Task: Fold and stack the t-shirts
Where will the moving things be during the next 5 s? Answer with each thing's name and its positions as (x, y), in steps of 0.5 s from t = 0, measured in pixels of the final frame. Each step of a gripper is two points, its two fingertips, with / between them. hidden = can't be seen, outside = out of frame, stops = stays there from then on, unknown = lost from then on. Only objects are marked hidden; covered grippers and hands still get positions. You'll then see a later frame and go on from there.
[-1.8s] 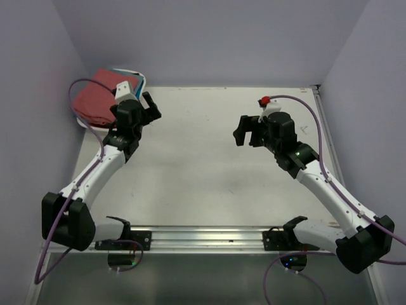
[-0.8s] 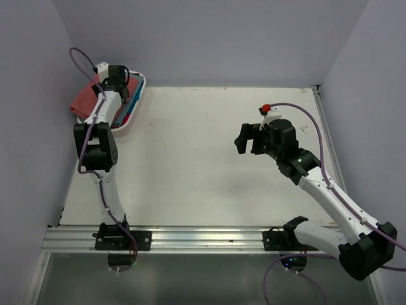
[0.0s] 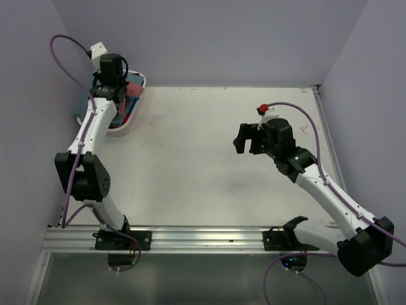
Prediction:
red t-shirt: (119, 95) (146, 102) (197, 106) (191, 159) (188, 163) (188, 163) (188, 163) (197, 159) (209, 156) stops
robot's left gripper: (114, 82)/(114, 82) (151, 81)/(151, 81) (179, 79)/(179, 79) (172, 179)/(172, 179) (166, 174)/(166, 174) (167, 175)/(167, 175) (168, 176)/(168, 176) (163, 176)/(170, 170) (188, 159)/(205, 162) (200, 179)/(215, 191) (209, 180)/(213, 183)
robot's right gripper: (234, 142)/(255, 139) (234, 146)/(255, 144) (244, 142)/(266, 145) (253, 143)/(276, 149) (226, 151)/(245, 151) (212, 146)/(226, 146) (213, 141)/(215, 141) (222, 139)/(222, 139) (232, 126)/(232, 126) (233, 132)/(234, 132) (234, 132)/(234, 132)

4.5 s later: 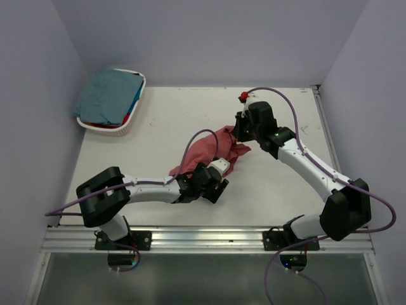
red t-shirt: (211, 156) (210, 156) (212, 155) (210, 156) (234, 169) (241, 174) (241, 174) (243, 175) (244, 176) (236, 181) (233, 180)
robot's left gripper: (203, 180)/(218, 191) (207, 179)/(215, 184) (208, 175)/(208, 175) (174, 144)/(174, 144) (123, 142)/(149, 133) (172, 158)/(194, 166) (194, 174)/(210, 190) (200, 191)/(206, 199) (202, 167)/(202, 167) (193, 155)/(193, 155) (182, 168)/(183, 168)
robot's right gripper: (233, 132)/(234, 132) (234, 132)/(234, 132) (235, 132)/(235, 132) (249, 129)/(249, 129) (268, 121)/(268, 121) (262, 125)/(262, 125) (260, 126)/(260, 126) (259, 127)/(259, 127) (261, 128)/(261, 128) (260, 140)/(260, 140) (238, 127)/(238, 127)

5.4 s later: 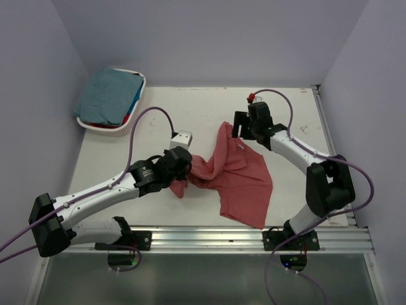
robot's left gripper: (183, 166)/(183, 166) (184, 166)/(184, 166) (183, 166)/(183, 166) (183, 166)/(183, 166) (183, 165)/(183, 165) (182, 167)/(182, 167) (182, 168)/(182, 168) (182, 168)/(182, 168) (182, 168)/(182, 168) (182, 168)/(182, 168) (173, 162)/(173, 162)
robot's right gripper: (233, 132)/(248, 133) (241, 150)/(253, 152) (239, 160)/(248, 163) (241, 164)/(248, 167) (245, 161)/(245, 161) (249, 151)/(249, 151) (247, 171)/(247, 171) (247, 169)/(250, 170) (249, 168)/(253, 169) (250, 165)/(250, 165) (253, 152)/(253, 152)

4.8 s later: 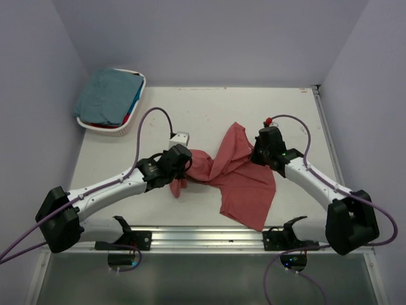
red t-shirt: (235, 177) (234, 175) (237, 176) (239, 176) (239, 176) (239, 176) (239, 176) (239, 176) (236, 176) (218, 171) (194, 159)
robot's left gripper: (180, 167)/(180, 167) (167, 161)/(171, 161) (160, 149)/(179, 150) (183, 160)/(190, 162) (172, 174)/(174, 175) (165, 171)/(168, 172) (163, 167)/(170, 168) (165, 161)/(167, 161) (166, 159)/(166, 159) (162, 130)/(162, 130) (118, 117)/(118, 117)
robot's right gripper: (250, 157)/(250, 157) (264, 145)/(264, 145) (274, 144)/(274, 144) (273, 144)/(273, 144) (272, 145)/(272, 145) (271, 146)/(271, 146) (270, 147)/(270, 147) (269, 148)/(269, 148) (269, 148)/(269, 148) (272, 141)/(272, 141) (294, 116)/(294, 116)

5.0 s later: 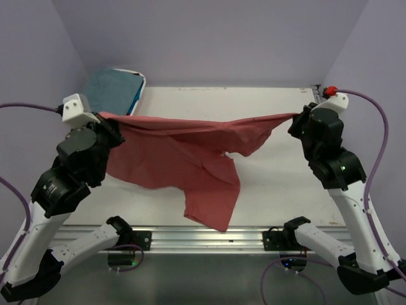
red t-shirt: (192, 158) (204, 157) (216, 163) (218, 163) (217, 158) (215, 152) (208, 159) (201, 168) (204, 152) (202, 149) (223, 155)
robot's left gripper: (115, 117)/(115, 117) (104, 114)/(104, 114) (114, 112)/(114, 112) (147, 96)/(147, 96) (131, 65)/(131, 65) (63, 109)/(63, 109) (120, 78)/(120, 78) (145, 121)/(145, 121) (149, 114)/(149, 114) (147, 98)/(147, 98) (114, 108)/(114, 108)
robot's right gripper: (297, 115)/(297, 115) (349, 114)/(349, 114) (344, 116)/(344, 116) (322, 90)/(322, 90) (283, 66)/(283, 66) (365, 112)/(365, 112) (316, 71)/(316, 71) (276, 110)/(276, 110) (276, 100)/(276, 100) (277, 108)/(277, 108) (372, 142)/(372, 142)

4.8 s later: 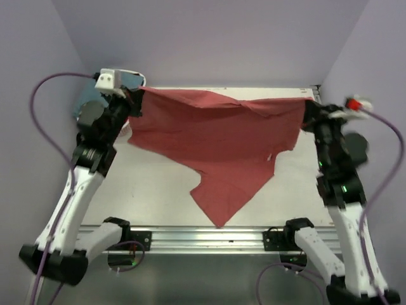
red t-shirt: (219, 140) (226, 173) (213, 175) (206, 155) (204, 150) (203, 149) (203, 149) (204, 149) (206, 150) (216, 162) (219, 174)
robot's left gripper: (141, 88)/(141, 88) (102, 115)/(102, 115) (146, 110)/(146, 110) (154, 120)/(154, 120) (156, 103)/(156, 103) (142, 99)/(160, 94) (162, 130)/(162, 130) (164, 141)/(164, 141) (169, 145)/(169, 145) (179, 156)/(179, 156) (187, 188)/(187, 188)
robot's right gripper: (308, 98)/(308, 98) (382, 131)/(382, 131) (298, 95)/(298, 95) (275, 102)/(275, 102) (269, 88)/(269, 88) (259, 99)/(277, 105) (246, 125)/(246, 125) (244, 149)/(244, 149) (249, 159)/(249, 159) (256, 169)/(256, 169) (263, 181)/(263, 181)

